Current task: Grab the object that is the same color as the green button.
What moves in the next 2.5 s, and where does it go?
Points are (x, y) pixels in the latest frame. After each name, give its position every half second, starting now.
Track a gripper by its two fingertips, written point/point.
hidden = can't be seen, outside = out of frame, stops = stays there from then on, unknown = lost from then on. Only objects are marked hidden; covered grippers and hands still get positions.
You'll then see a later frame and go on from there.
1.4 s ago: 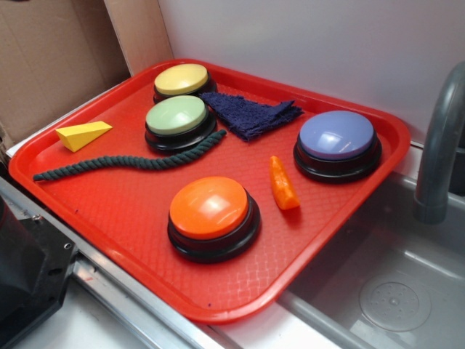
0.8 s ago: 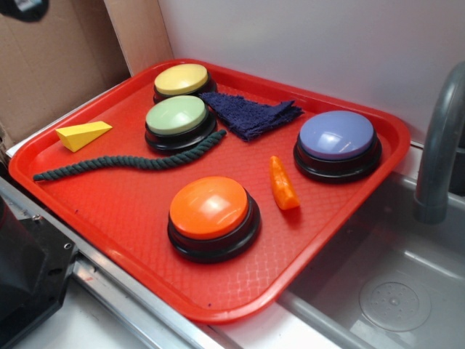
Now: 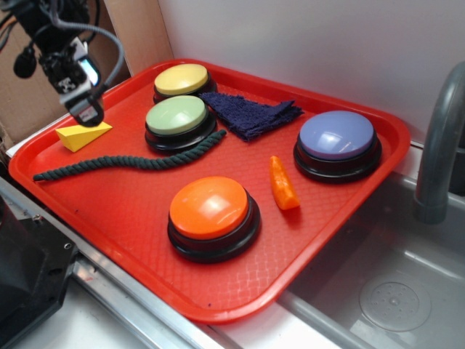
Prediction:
dark green rope: (134, 162) (134, 162) (134, 162) (134, 162) (132, 155) (127, 141)
robot's right gripper: (96, 88)/(102, 116) (105, 132)/(103, 163) (120, 153)/(116, 183) (119, 157)/(115, 177) (120, 160)/(118, 171) (109, 151)/(110, 160)

